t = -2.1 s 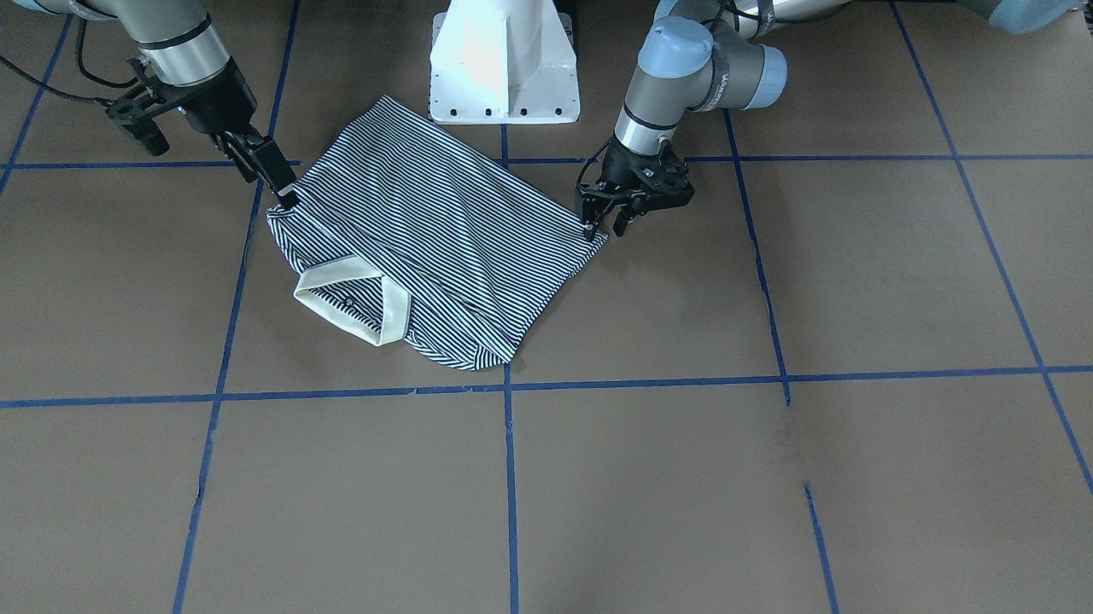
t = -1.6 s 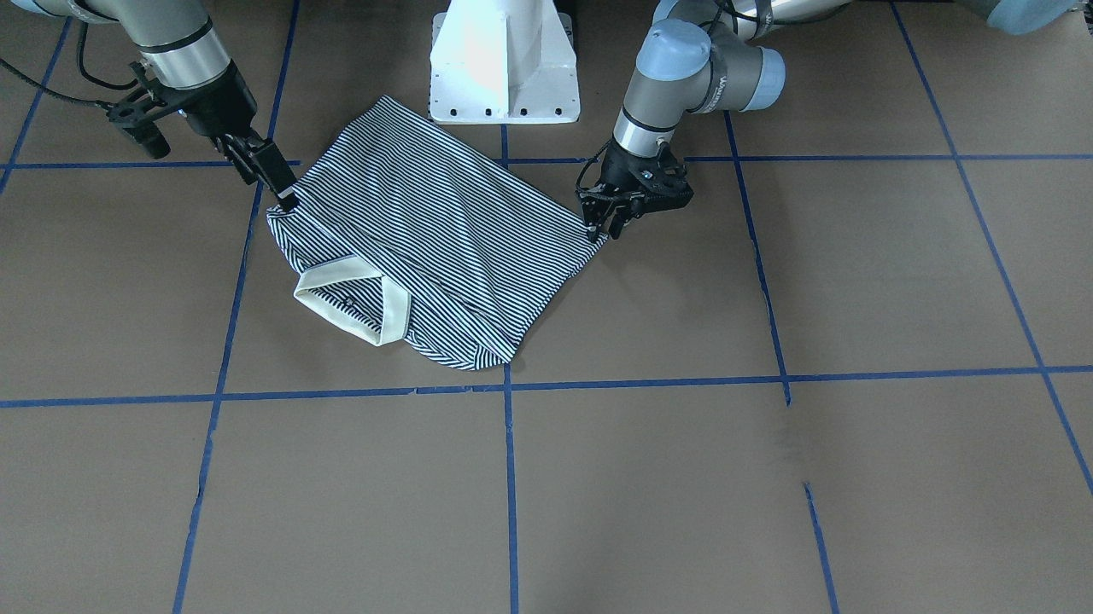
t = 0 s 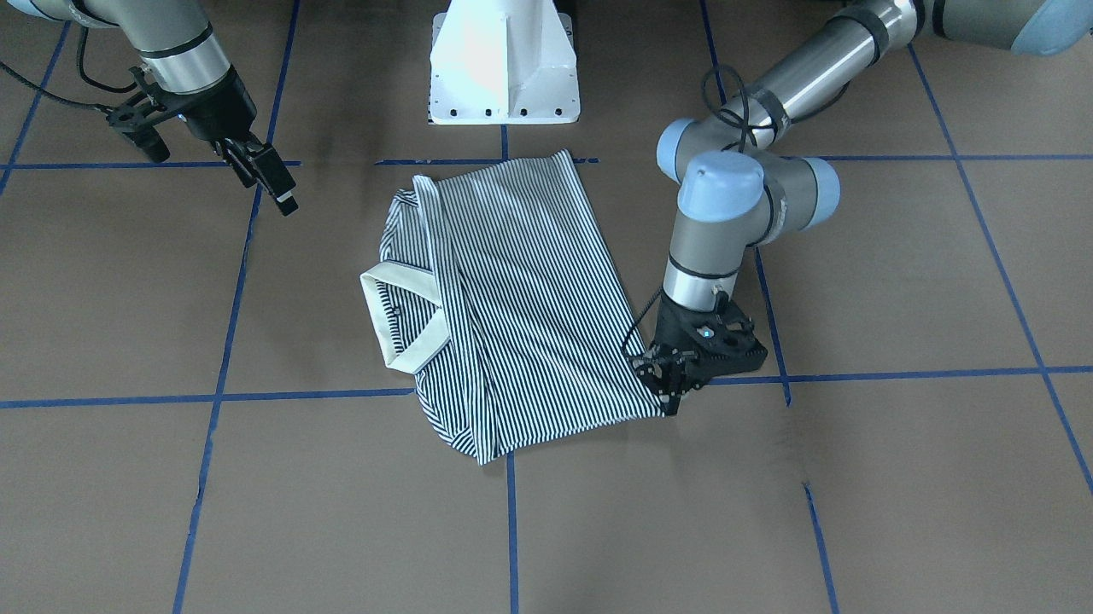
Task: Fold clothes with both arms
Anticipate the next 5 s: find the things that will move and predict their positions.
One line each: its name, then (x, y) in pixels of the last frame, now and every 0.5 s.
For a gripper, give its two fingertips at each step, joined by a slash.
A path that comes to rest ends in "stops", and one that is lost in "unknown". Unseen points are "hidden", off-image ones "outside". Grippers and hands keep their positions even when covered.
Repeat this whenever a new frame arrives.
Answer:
striped shirt with white collar: (509, 312) (536, 337) (555, 355) stops
robot's left gripper: (667, 410)/(667, 410) (718, 501)/(704, 503) (759, 422)/(714, 421) (771, 375)/(727, 372) (768, 372)/(725, 370) (766, 370)/(723, 369) (763, 369)/(721, 367) (762, 368)/(720, 367) (760, 365)/(718, 364) (766, 357)/(725, 355) (770, 355)/(729, 353)
robot's right gripper: (291, 211)/(256, 186) (299, 210)/(264, 186) (359, 220)/(320, 198) (456, 209)/(402, 196) (491, 206)/(434, 201) (505, 205)/(450, 203) (508, 211)/(453, 209) (487, 217)/(433, 215) (417, 216)/(359, 217) (444, 216)/(386, 218) (490, 236)/(434, 238)

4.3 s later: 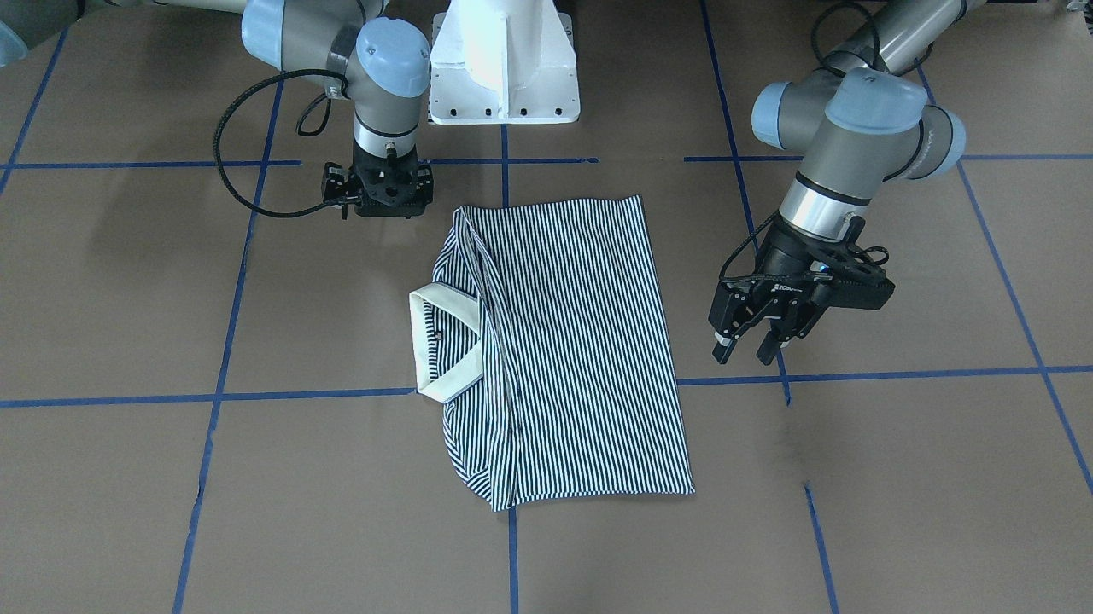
robot's left gripper: (762, 361)/(720, 359) (768, 355)/(728, 354) (770, 355)/(730, 353) (770, 354)/(730, 353) (770, 354)/(730, 353) (773, 338)/(734, 335) (788, 321)/(750, 318) stops
robot's right gripper: (411, 214)/(354, 215) (477, 226)/(420, 228) (491, 241)/(436, 243) (474, 255)/(418, 256) (425, 269)/(366, 271) (449, 284)/(388, 287) (507, 311)/(447, 313) (515, 302)/(458, 304) (507, 303)/(450, 305) (480, 318)/(421, 320) (410, 323)/(348, 328)

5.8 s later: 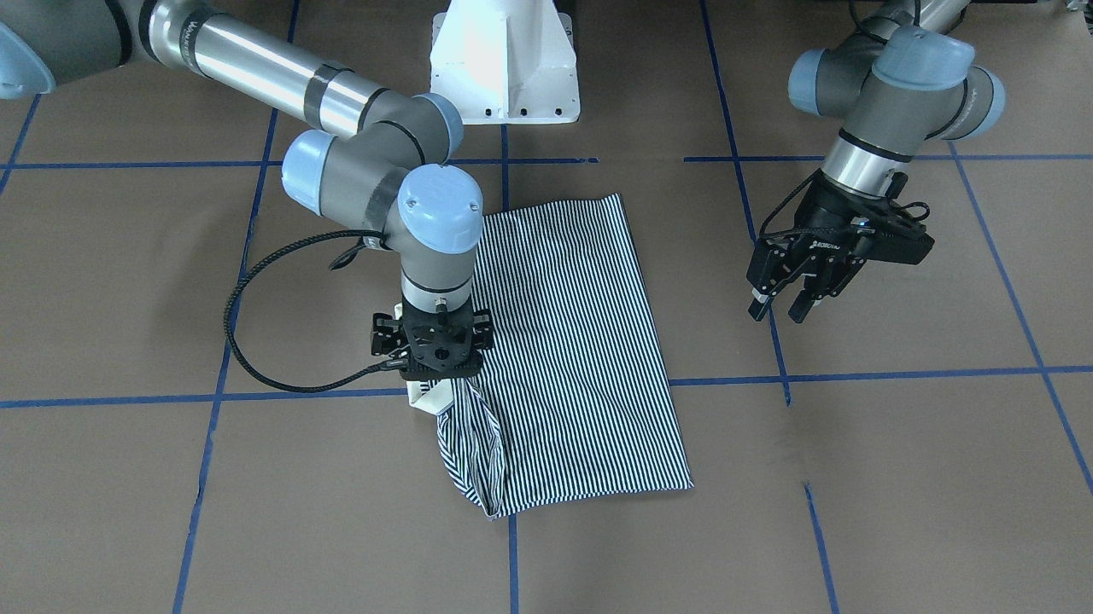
robot's right gripper: (479, 369)/(415, 372) (504, 397)/(441, 399) (447, 446)/(380, 449) (445, 412)/(377, 409) (461, 301)/(409, 286) (455, 261)/(421, 245) (454, 255)/(422, 238) (455, 252)/(425, 237) (454, 249)/(429, 236) (454, 246)/(431, 234) (451, 242)/(439, 236)

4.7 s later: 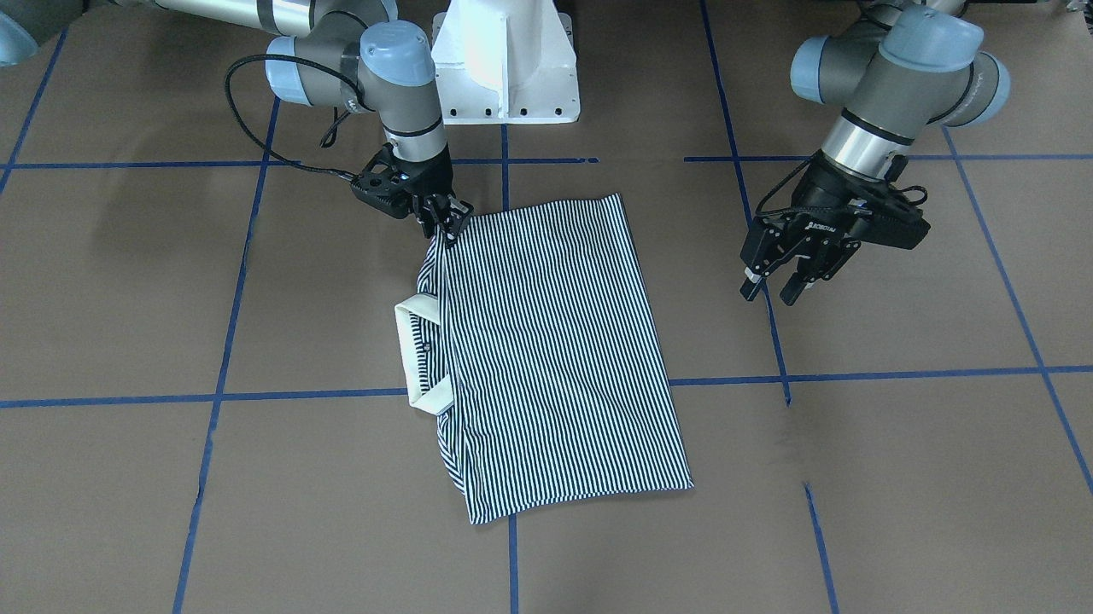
striped shirt with white collar: (546, 358) (546, 358) (540, 347) (533, 333) (527, 324) (526, 322) (526, 321) stops
robot's left gripper: (783, 304)/(746, 299) (782, 303)/(745, 298) (779, 299)/(742, 294) (720, 257)/(687, 253) (642, 203)/(611, 204) (622, 184)/(592, 187) (620, 180)/(592, 184) (613, 181)/(599, 184) (612, 181)/(599, 183) (610, 183)/(602, 184) (594, 162)/(594, 162)
robot's right gripper: (453, 245)/(432, 235) (449, 239)/(445, 237) (448, 232)/(447, 231) (448, 199)/(447, 199) (443, 190)/(442, 190) (440, 189)/(439, 188) (441, 187)/(439, 186) (441, 186)/(440, 186) (442, 186)/(440, 185) (441, 186)/(440, 185) (436, 177)/(435, 177)

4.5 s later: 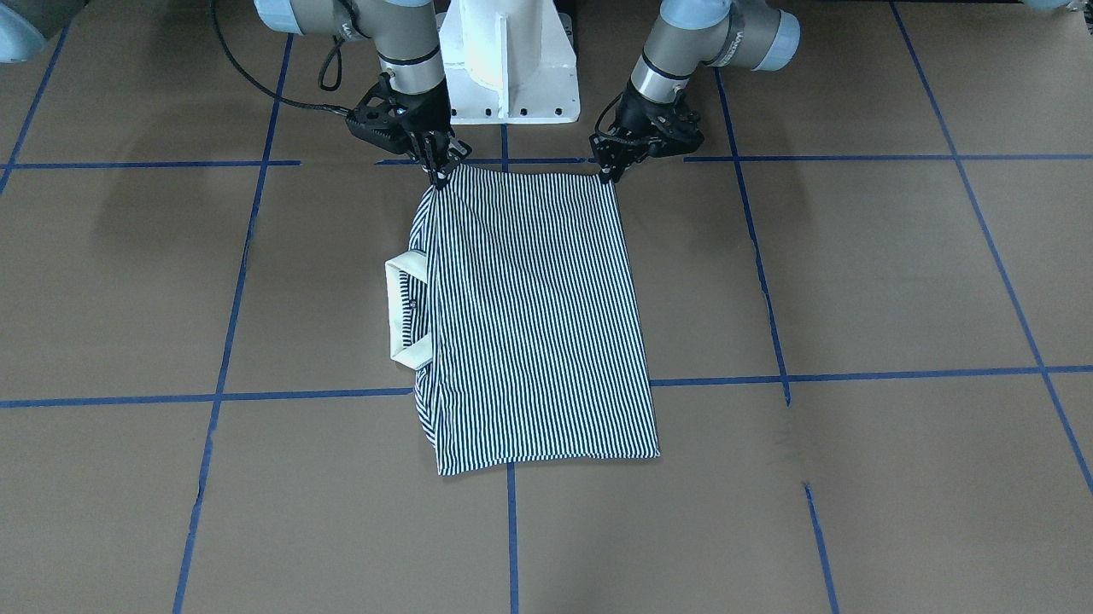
striped shirt with white collar: (526, 321) (520, 315) (514, 309) (508, 303) (510, 315) (508, 321) stops
robot's left gripper: (609, 183)/(603, 184) (593, 157)/(592, 157) (587, 114)/(586, 114) (598, 204)/(597, 204) (614, 317)/(613, 317) (657, 399)/(630, 401) (633, 370)/(611, 370) (543, 331)/(543, 331) (531, 343)/(531, 343) (530, 368)/(530, 368) (578, 433)/(577, 433)
robot's right gripper: (441, 186)/(440, 185) (435, 173)/(433, 172) (411, 133)/(409, 133) (422, 221)/(421, 220) (436, 336)/(434, 334) (435, 430)/(399, 402) (408, 425)/(360, 389) (373, 406)/(324, 373) (370, 403)/(321, 371) (368, 399)/(319, 368) (365, 392)/(316, 361)

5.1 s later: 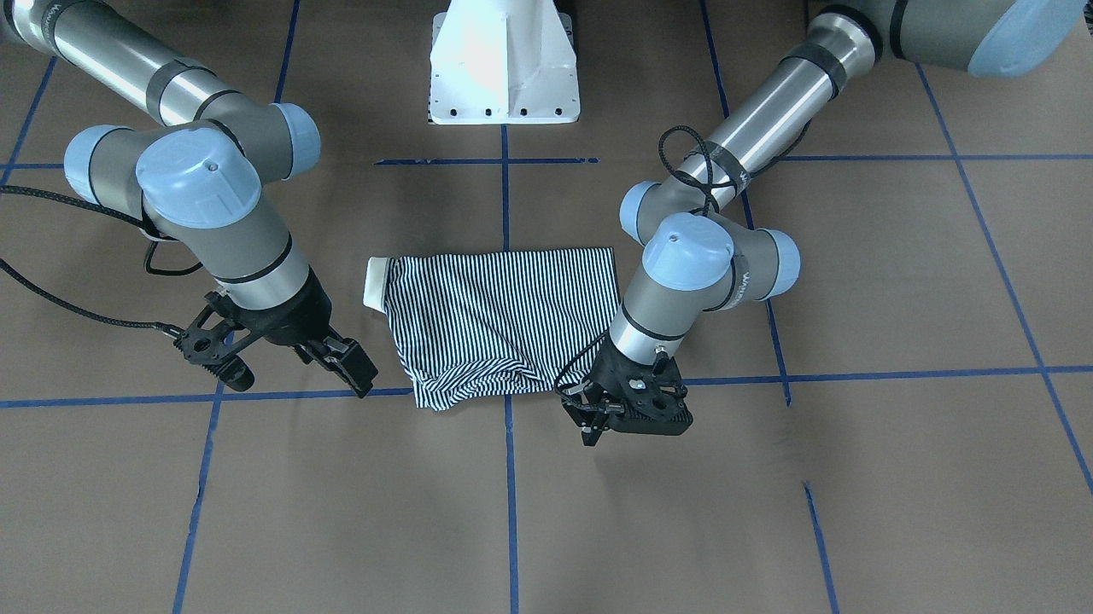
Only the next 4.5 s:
robot's left gripper: (586, 441)/(586, 441) (613, 430)/(612, 430) (785, 398)/(785, 398) (1054, 402)/(1053, 401) outside outside outside outside outside outside
robot's right gripper: (365, 390)/(316, 360) (352, 377)/(302, 347) (209, 369)/(150, 350) outside outside outside stops

